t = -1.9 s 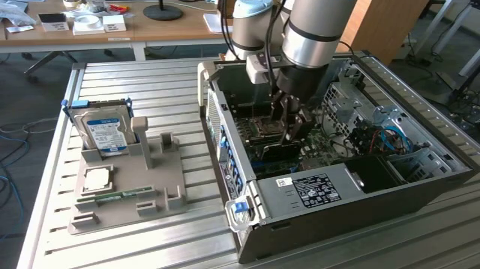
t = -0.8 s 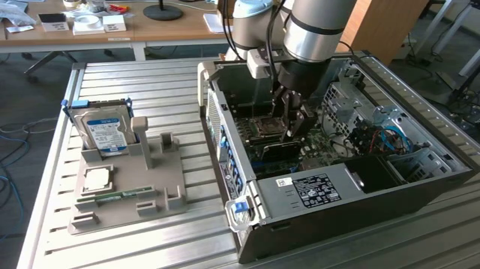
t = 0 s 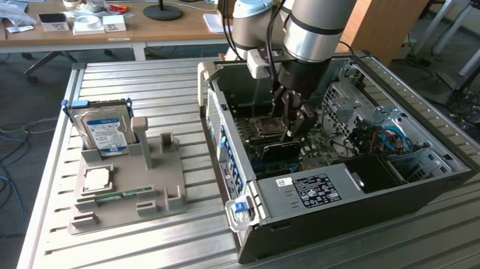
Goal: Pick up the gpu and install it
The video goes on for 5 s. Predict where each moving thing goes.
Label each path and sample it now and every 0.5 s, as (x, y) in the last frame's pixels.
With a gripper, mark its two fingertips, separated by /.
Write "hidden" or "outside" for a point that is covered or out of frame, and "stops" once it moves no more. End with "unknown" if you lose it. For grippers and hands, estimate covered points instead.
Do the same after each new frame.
gripper: (276, 117)/(286, 139) (276, 117)/(286, 139) (277, 123)/(283, 135) (279, 126)/(282, 132) (280, 129)/(280, 129) (280, 129)/(280, 129) (280, 129)/(280, 129) (279, 132)/(279, 132) (279, 133)/(279, 134) stops

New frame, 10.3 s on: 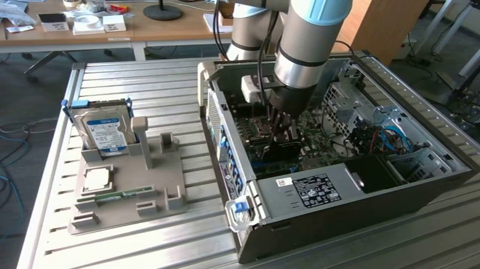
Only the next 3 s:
gripper: (273, 143)/(273, 144) (273, 143)/(273, 144) (273, 143)/(273, 143) (274, 139)/(275, 140) (276, 135)/(276, 135) (277, 131)/(277, 131) (278, 128)/(278, 128)

